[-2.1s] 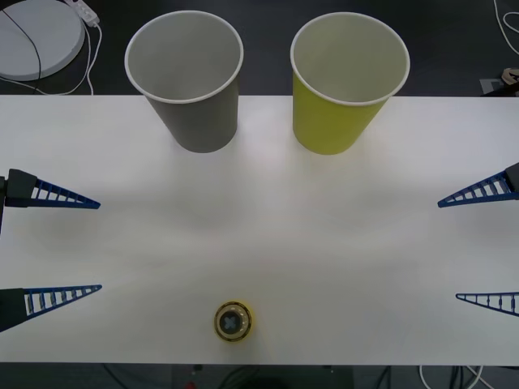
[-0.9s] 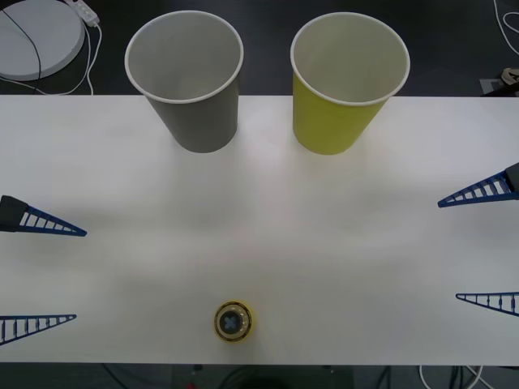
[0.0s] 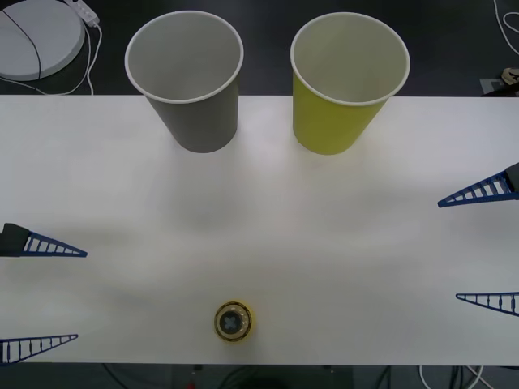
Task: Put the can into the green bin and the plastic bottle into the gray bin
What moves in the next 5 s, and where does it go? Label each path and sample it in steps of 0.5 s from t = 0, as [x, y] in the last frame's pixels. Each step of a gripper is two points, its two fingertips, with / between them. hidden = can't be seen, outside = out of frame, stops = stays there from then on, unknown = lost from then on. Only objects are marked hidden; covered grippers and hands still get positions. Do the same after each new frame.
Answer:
robot's left gripper: [75, 333]/[85, 257] [95, 348]/[104, 273] [121, 355]/[126, 282] [144, 373]/[147, 300] [165, 369]/[164, 299] [187, 363]/[183, 295] [208, 362]/[202, 294] [226, 368]/[220, 299] [239, 363]/[231, 295] [252, 356]/[242, 289] [261, 350]/[249, 285]

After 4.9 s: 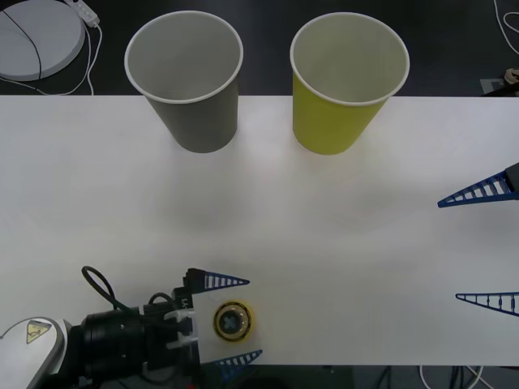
yellow plastic bottle with black cap: [234, 322] [234, 322] [236, 322] [232, 321] [223, 314] [202, 301] [177, 280] [144, 257] [110, 235] [84, 226] [59, 217]
robot's left gripper: [260, 351]/[248, 285] [263, 349]/[252, 285] [261, 332]/[257, 306] [259, 329]/[256, 311] [249, 319]/[246, 300] [232, 307]/[227, 288] [208, 275]/[200, 258] [169, 240]/[157, 227] [135, 219]/[121, 208] [109, 209]/[95, 199] [86, 201]/[72, 190]

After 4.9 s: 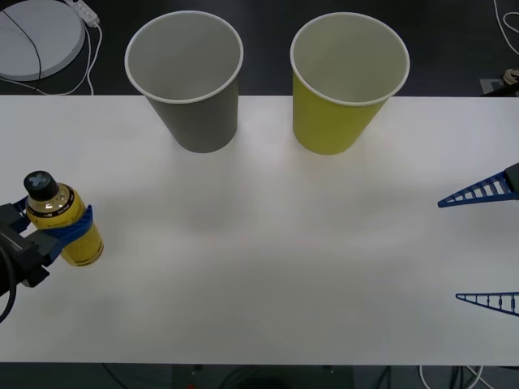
yellow plastic bottle with black cap: [65, 221] [41, 207] [26, 186] [27, 154] [30, 133] [30, 116] [33, 92] [40, 74] [47, 57] [57, 41] [80, 27]
robot's left gripper: [92, 204]/[78, 194] [71, 192]/[58, 182] [58, 172]/[44, 162] [57, 141]/[42, 130] [62, 122]/[47, 111] [63, 108]/[50, 96] [67, 87]/[54, 75] [76, 72]/[64, 60] [77, 54]/[66, 42] [90, 31]/[79, 18] [112, 13]/[101, 0]

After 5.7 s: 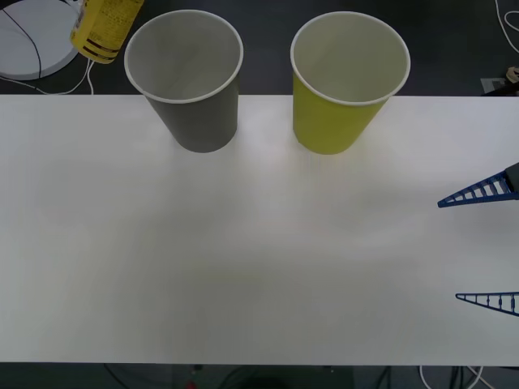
yellow plastic bottle with black cap: [113, 6] [138, 3] [158, 2] [172, 3] [181, 33] [187, 90] [204, 83] [213, 79] stops
robot's left gripper: outside outside outside outside outside [228, 7]/outside [227, 7]/outside [216, 17]/outside [189, 46]/[159, 0] [156, 88]/[132, 41] [139, 134]/[119, 81]

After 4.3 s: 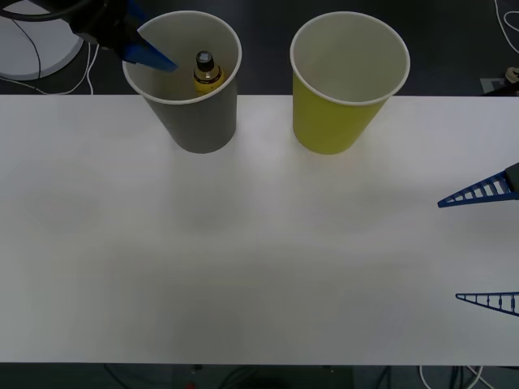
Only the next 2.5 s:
robot's left gripper: [171, 69]/[144, 22] [146, 112]/[124, 62] [130, 155]/[116, 98] [104, 195]/[102, 129] [90, 238]/[92, 162] [86, 268]/[94, 188]

